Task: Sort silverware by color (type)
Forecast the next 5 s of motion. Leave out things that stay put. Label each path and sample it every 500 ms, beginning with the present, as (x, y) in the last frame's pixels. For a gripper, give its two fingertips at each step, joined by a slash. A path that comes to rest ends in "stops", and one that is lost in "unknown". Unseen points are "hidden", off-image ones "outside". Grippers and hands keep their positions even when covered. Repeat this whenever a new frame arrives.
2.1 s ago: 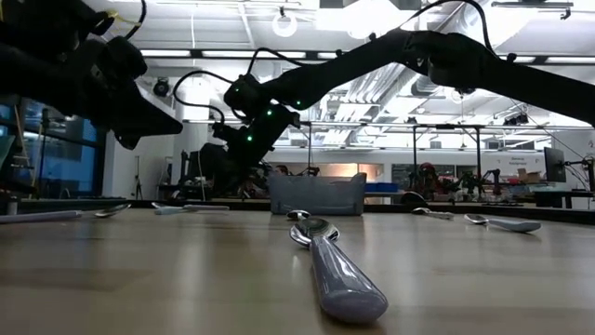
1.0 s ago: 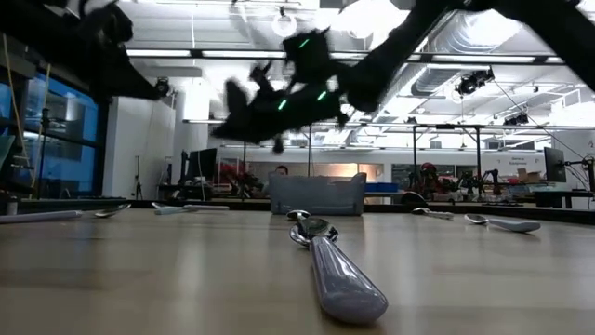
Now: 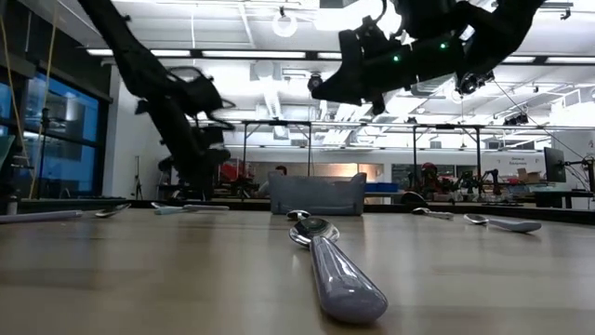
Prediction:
mint green bin: (4, 151) (5, 155) (6, 159) (6, 163) (6, 163) (6, 163) (6, 165) (7, 170) (10, 179) stops
robot's left gripper: (213, 196)/(213, 196) (210, 203)/(210, 203) (211, 209)/(211, 209) (200, 194)/(200, 194) (217, 176)/(219, 178) (224, 196)/(227, 199) (220, 198)/(223, 202) (218, 204)/(221, 208) (216, 205)/(218, 208) (216, 204)/(216, 205) (216, 196)/(216, 196)

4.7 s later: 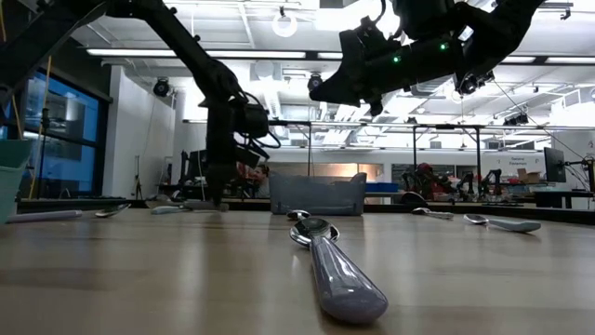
purple-handled spoon: (193, 204) (193, 204) (192, 206) (192, 206) (192, 203) (198, 182) (228, 131) (249, 87) (259, 64) (262, 63) (301, 17)
robot's left gripper: (215, 202)/(215, 202) (221, 193)/(221, 193) (221, 191)/(222, 192) (212, 206)/(214, 211) (212, 208)/(212, 210) (218, 179)/(219, 181) (245, 116)/(247, 115) (263, 51)/(263, 46) (265, 27)/(265, 22) (266, 28)/(265, 18) (259, 52)/(257, 38)
robot's right gripper: (310, 95)/(310, 95) (309, 95)/(309, 95) (309, 94)/(309, 94) (309, 94)/(309, 94) (309, 94)/(309, 94) (309, 94)/(309, 94) (310, 95)/(310, 95) (274, 70)/(279, 80) (250, 48)/(258, 61) (246, 57)/(247, 59) (296, 47)/(297, 49)

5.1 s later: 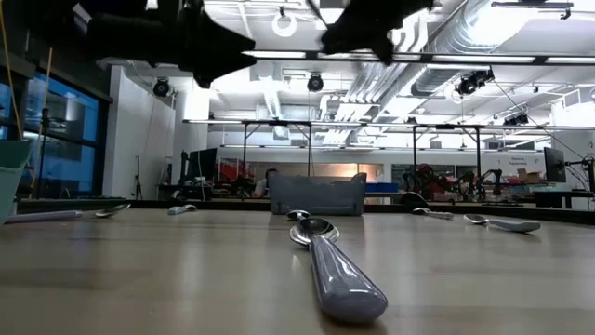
robot's left gripper: (255, 60)/(253, 47) (248, 73)/(246, 61) (248, 74)/(246, 61) (244, 90)/(241, 78) (244, 72)/(239, 60) (244, 71)/(242, 66) (244, 73)/(243, 69) (242, 69)/(240, 63) (242, 70)/(240, 64) (241, 75)/(239, 71) (240, 80)/(238, 76)
robot's right gripper: (323, 44)/(323, 46) outside outside outside outside (398, 109)/(398, 110) (377, 149)/(382, 153) (371, 136)/(378, 143) (359, 150)/(367, 157) (330, 193)/(349, 197) (282, 218)/(304, 219)

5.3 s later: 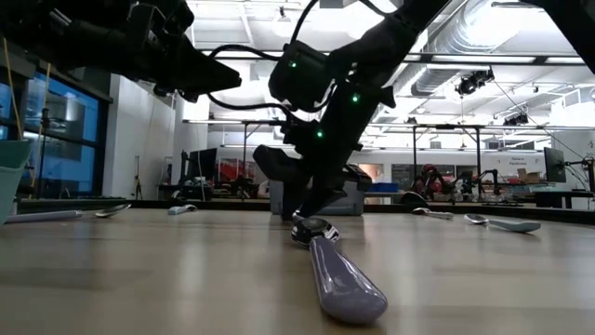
gray-handled spoon: (305, 218) (315, 197) (321, 123) (328, 52) (336, 21) (337, 21) (314, 31) (221, 61) (39, 37) hidden hidden
robot's left gripper: (240, 81)/(238, 77) (240, 81)/(237, 77) (242, 60)/(238, 54) (281, 54)/(279, 43) (323, 22)/(326, 0) (337, 4)/outside (334, 15)/(334, 15) (245, 45)/(244, 45) (48, 41)/(46, 40) outside outside
robot's right gripper: (287, 220)/(302, 220) (294, 218)/(295, 218) (299, 148)/(299, 148) (310, 31)/(310, 31) outside outside outside outside (339, 11)/(339, 11) (336, 21)/(336, 21) (336, 23)/(336, 23)

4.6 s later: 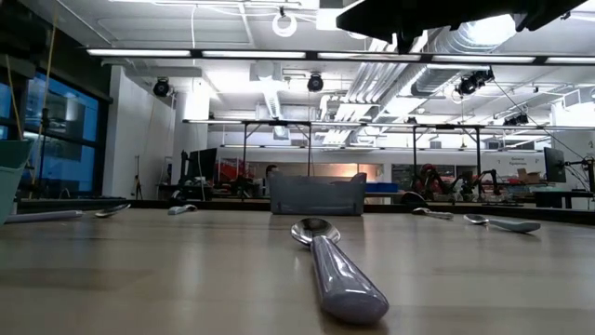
blue-gray-handled spoon: (503, 223) (503, 223) (503, 223) (503, 223) (503, 223) (503, 223) (502, 223) (487, 216) (422, 184) (357, 179) (318, 176)
robot's left gripper: outside outside outside (103, 70)/(103, 69) (229, 99)/(229, 99) (246, 138)/(246, 138) (252, 140)/(252, 140) (230, 142)/(230, 142) (223, 143)/(223, 143) stops
robot's right gripper: (336, 21)/(336, 21) (336, 24)/(336, 24) (336, 29)/(336, 29) (344, 66)/(344, 66) (400, 157)/(400, 157) (478, 205)/(491, 206) (482, 228)/(496, 227) (472, 229)/(473, 229) (386, 165)/(386, 165) (313, 143)/(313, 143) (311, 191)/(311, 191)

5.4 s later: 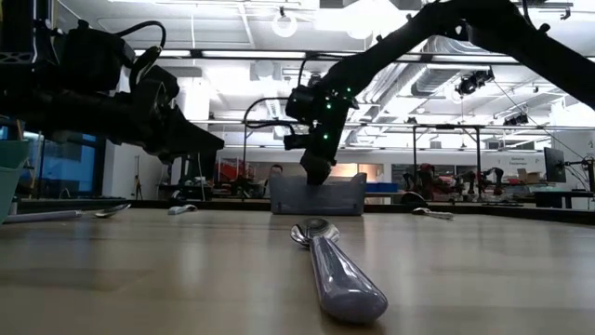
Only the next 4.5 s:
purple-handled spoon: (61, 215) (61, 215) (61, 215) (61, 215) (61, 215) (61, 215) (61, 215) (78, 209) (170, 154) (215, 83)
robot's left gripper: (223, 146)/(223, 146) (223, 147)/(223, 147) (222, 149)/(222, 149) (212, 159)/(212, 159) (159, 175)/(159, 175) (90, 188)/(93, 188) (84, 217)/(87, 220) (99, 213)/(99, 213) (195, 148)/(195, 148) (231, 56)/(231, 56)
robot's right gripper: (309, 196)/(309, 195) (303, 182)/(303, 182) (312, 131)/(312, 131) (359, 138)/(359, 138) (359, 135)/(359, 135) (359, 132)/(359, 132) (358, 129)/(358, 129) (358, 129)/(358, 129) (354, 125)/(354, 125) (282, 77)/(286, 90)

